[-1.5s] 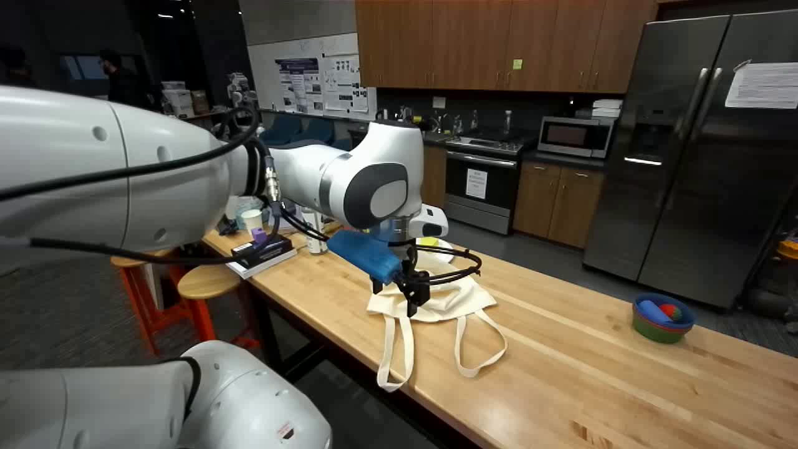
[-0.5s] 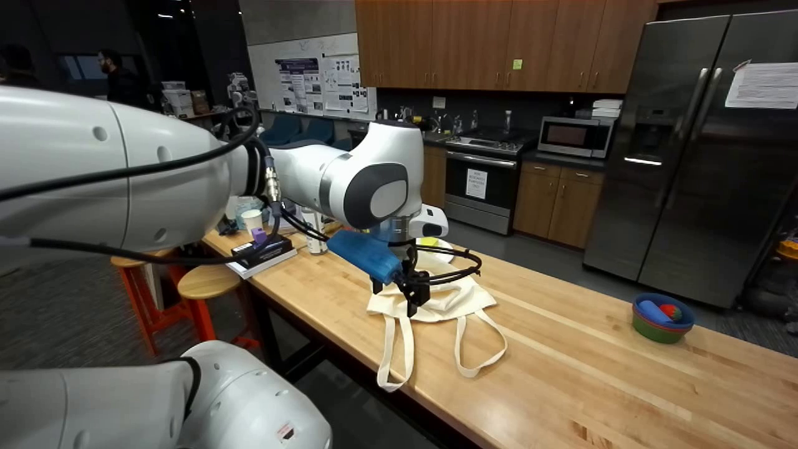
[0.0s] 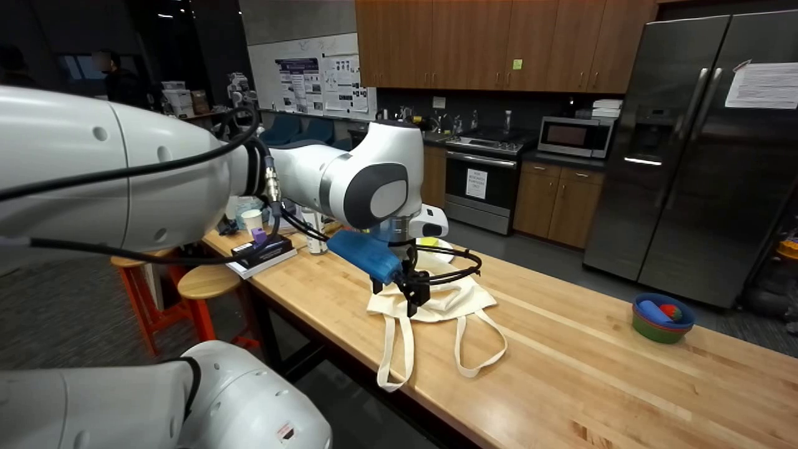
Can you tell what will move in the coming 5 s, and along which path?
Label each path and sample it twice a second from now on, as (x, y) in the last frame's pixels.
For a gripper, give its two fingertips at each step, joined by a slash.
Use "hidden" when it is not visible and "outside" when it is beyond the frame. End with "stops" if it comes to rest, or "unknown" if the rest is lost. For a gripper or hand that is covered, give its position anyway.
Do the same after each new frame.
gripper: (411, 316)/(380, 295) (410, 316)/(379, 295) (386, 298)/(354, 283) (365, 268)/(334, 260) (365, 260)/(335, 255) (380, 254)/(352, 250) (390, 250)/(363, 248) (397, 252)/(370, 250) (393, 253)/(367, 251) (392, 260)/(366, 256) (403, 261)/(378, 257)

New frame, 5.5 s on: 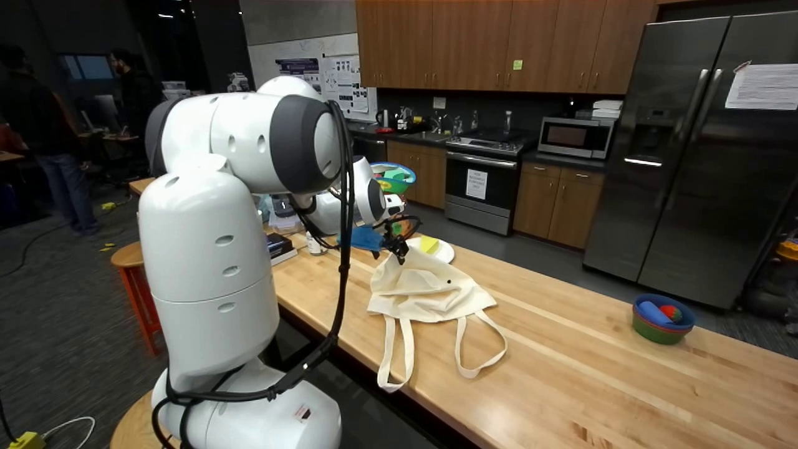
cream canvas tote bag: (429, 297) (429, 297) (429, 297) (428, 297) (425, 295) (427, 295) (450, 303) (478, 314) (474, 310) (471, 306) (440, 301)
gripper: (402, 264)/(379, 259) (402, 265)/(379, 260) (402, 265)/(379, 260) (398, 266)/(380, 262) (389, 262)/(385, 261) (397, 262)/(396, 262) (428, 275)/(427, 275) (470, 294)/(470, 294) (490, 297)/(490, 297) (454, 282)/(453, 282) (404, 282)/(403, 282)

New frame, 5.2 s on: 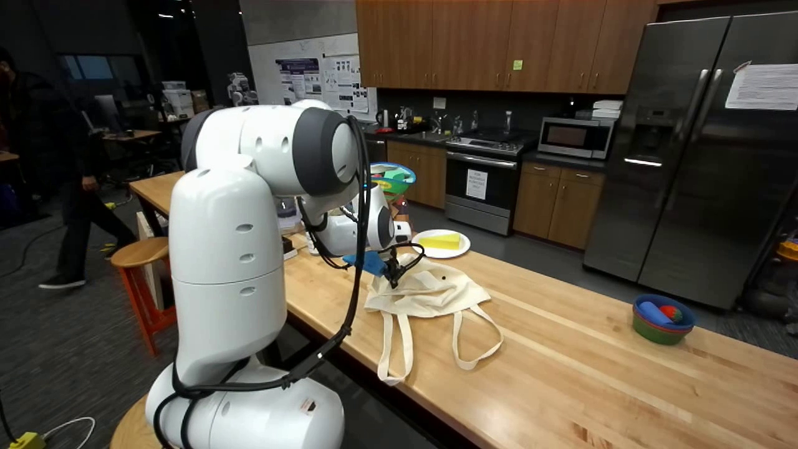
cream canvas tote bag: (425, 298) (424, 305) (444, 313) (465, 317) (482, 313) (503, 315) (515, 319) (496, 311) (460, 301) (437, 296) (419, 292)
gripper: (395, 287)/(394, 286) (391, 299)/(391, 299) (408, 304)/(408, 304) (431, 301)/(430, 301) (456, 279)/(455, 279) (486, 285)/(486, 285) (498, 298)/(498, 297) (468, 279)/(468, 278) (423, 276)/(423, 275) (406, 281)/(405, 280) (381, 268)/(380, 268)

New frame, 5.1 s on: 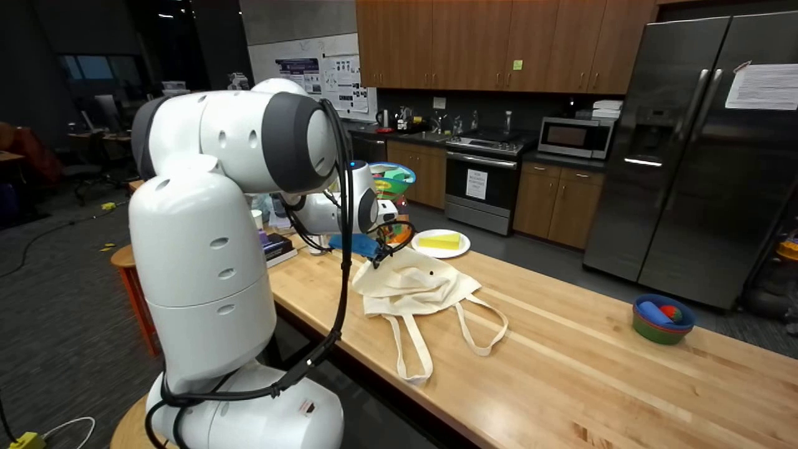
cream canvas tote bag: (416, 292) (398, 289) (411, 296) (451, 305) (484, 313) (502, 318) (521, 324) (513, 323) (490, 327) (459, 326) (412, 318)
gripper: (376, 267)/(376, 267) (357, 268)/(356, 268) (390, 277)/(390, 276) (433, 295)/(433, 295) (464, 306)/(463, 305) (487, 311)/(486, 311) (498, 316)/(498, 316) (487, 316)/(487, 316) (467, 319)/(466, 319) (441, 320)/(441, 320) (392, 317)/(392, 316)

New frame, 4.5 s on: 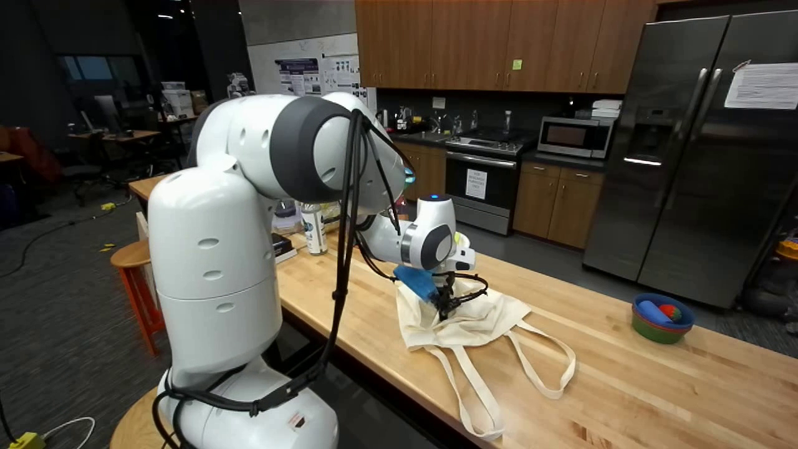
cream canvas tote bag: (463, 327) (415, 318) (385, 308) (388, 299) (407, 298) (420, 305) (428, 309) (442, 311) (442, 309) (425, 300) (411, 301)
gripper: (444, 320)/(443, 320) (396, 317)/(395, 317) (358, 294)/(358, 294) (366, 259)/(365, 258) (404, 250)/(404, 250) (431, 259)/(431, 259) (442, 263)/(442, 263) (471, 263)/(470, 262) (466, 268)/(466, 267) (421, 255)/(421, 255) (388, 260)/(388, 260)

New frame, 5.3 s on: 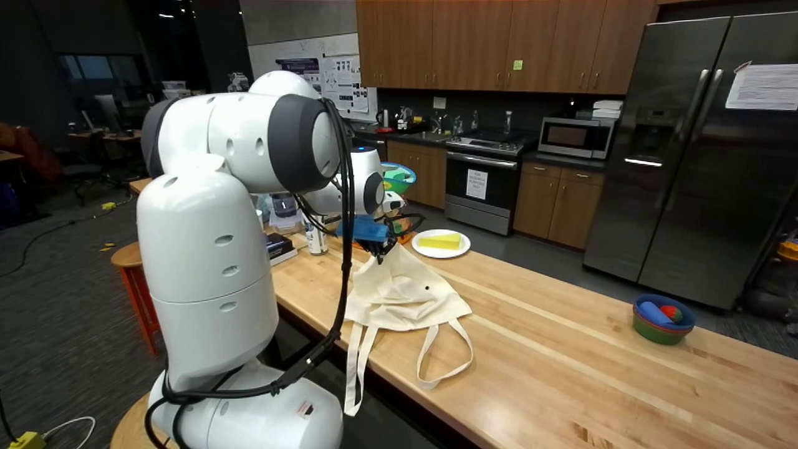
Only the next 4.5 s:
cream canvas tote bag: (401, 302) (412, 310) (431, 322) (450, 334) (463, 340) (448, 322) (418, 309) (392, 302) (372, 304) (386, 309)
gripper: (381, 264)/(380, 263) (401, 274)/(400, 273) (432, 287)/(431, 287) (461, 306)/(460, 305) (480, 316)/(479, 315) (450, 294)/(449, 294) (405, 280)/(405, 280) (370, 275)/(369, 275) (351, 281)/(350, 281) (373, 286)/(372, 286)

